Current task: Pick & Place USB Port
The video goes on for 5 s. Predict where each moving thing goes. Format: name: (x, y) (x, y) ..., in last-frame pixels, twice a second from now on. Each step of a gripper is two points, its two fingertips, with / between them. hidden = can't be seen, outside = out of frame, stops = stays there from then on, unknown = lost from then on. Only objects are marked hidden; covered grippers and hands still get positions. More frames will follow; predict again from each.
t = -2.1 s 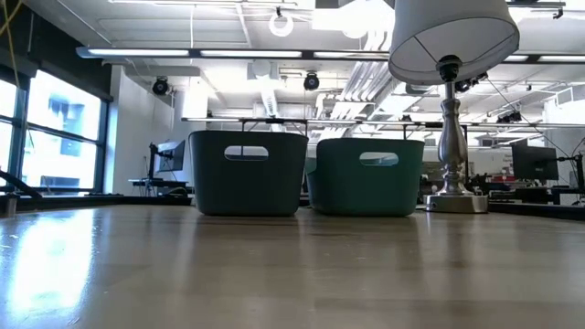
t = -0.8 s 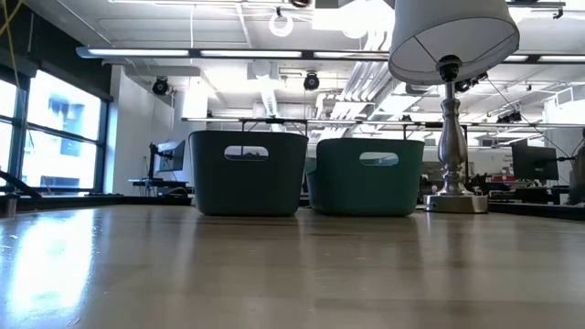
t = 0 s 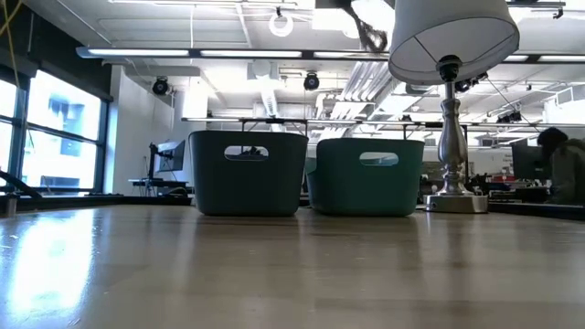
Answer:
coiled black USB cable: (363, 25) (355, 93) hidden hidden hidden hidden hidden hidden hidden hidden hidden
robot's left gripper: outside outside (179, 3)/(166, 9) (167, 15)/(162, 19) outside (118, 8)/(118, 8) outside (132, 33)/(132, 33) (133, 60)/(133, 60) (130, 86)/(130, 86) (130, 85)/(130, 85)
robot's right gripper: outside (340, 85)/(341, 85) (335, 103)/(346, 102) (353, 91)/(354, 91) (416, 9)/(416, 9) outside outside (498, 10)/(498, 10) (494, 29)/(494, 29) (499, 65)/(499, 65) (487, 84)/(487, 84)

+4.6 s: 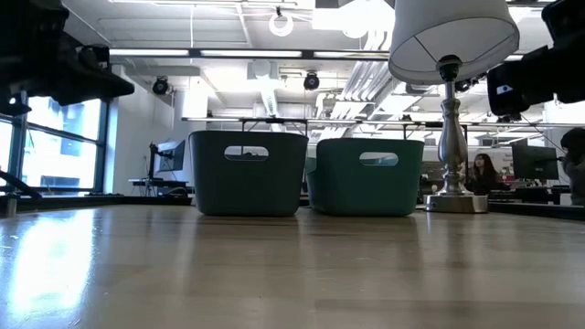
robot's left gripper: (131, 89)/(131, 89) (130, 81)/(130, 81) (129, 80)/(129, 80) (128, 81)/(128, 81) (127, 80)/(127, 80) (124, 77)/(124, 77) (124, 77)/(124, 77) (124, 76)/(124, 77) (122, 75)/(122, 75) (123, 51)/(123, 51) (112, 54)/(112, 54)
robot's right gripper: (499, 71)/(499, 71) (479, 91)/(479, 91) (458, 101)/(458, 101) (459, 116)/(459, 116) (460, 121)/(460, 121) (461, 117)/(461, 117) (467, 60)/(467, 60) (475, 38)/(475, 38) stops

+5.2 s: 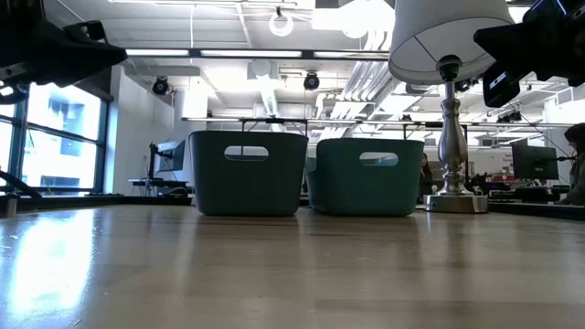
robot's left gripper: (122, 59)/(122, 59) (116, 57)/(116, 57) (115, 60)/(115, 60) (117, 61)/(117, 61) (117, 61)/(117, 61) (117, 61)/(117, 61) (140, 81)/(140, 81) stops

